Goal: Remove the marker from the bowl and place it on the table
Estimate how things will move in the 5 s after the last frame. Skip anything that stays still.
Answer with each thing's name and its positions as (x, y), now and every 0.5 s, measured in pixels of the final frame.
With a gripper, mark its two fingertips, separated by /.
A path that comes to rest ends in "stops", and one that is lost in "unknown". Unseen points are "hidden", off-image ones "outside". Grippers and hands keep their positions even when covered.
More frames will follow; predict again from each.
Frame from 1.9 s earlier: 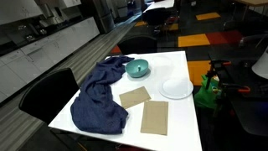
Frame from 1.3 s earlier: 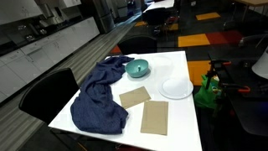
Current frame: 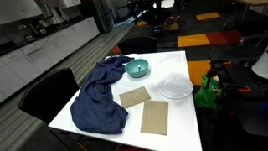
gripper: (152, 24)/(136, 25) (145, 35)/(130, 37) (148, 47)/(134, 49) (148, 48)/(134, 50) (142, 55)/(129, 56) (139, 58)/(128, 59) (140, 59)/(130, 59) (143, 59)/(133, 60) (145, 62)/(135, 64) (146, 65)/(137, 66) (145, 67)/(135, 68)

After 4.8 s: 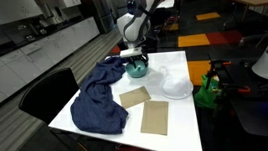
green and white marker: (139, 68) (139, 68) (139, 68) (138, 69) (134, 64) (136, 52) (142, 47) (148, 48) (151, 51) stops
gripper: (146, 66)/(136, 68) (144, 68)/(135, 69) (142, 70)/(137, 71) (140, 71)/(138, 71) (136, 65)/(133, 65) (135, 52)/(133, 52) (146, 43)/(143, 43) (152, 47)/(150, 47) (153, 53)/(152, 52) (153, 52)/(151, 52) (153, 51)/(152, 50)

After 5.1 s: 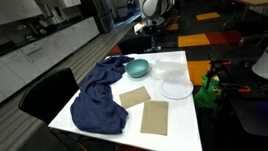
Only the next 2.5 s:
green and white marker: (152, 49) (156, 52) (156, 57) (156, 60) (154, 62) (154, 63)
gripper: (153, 51)/(153, 50) (156, 52)/(156, 51) (157, 58)/(158, 57) (156, 60)/(157, 58) (154, 60)/(157, 54) (151, 54)/(154, 47)

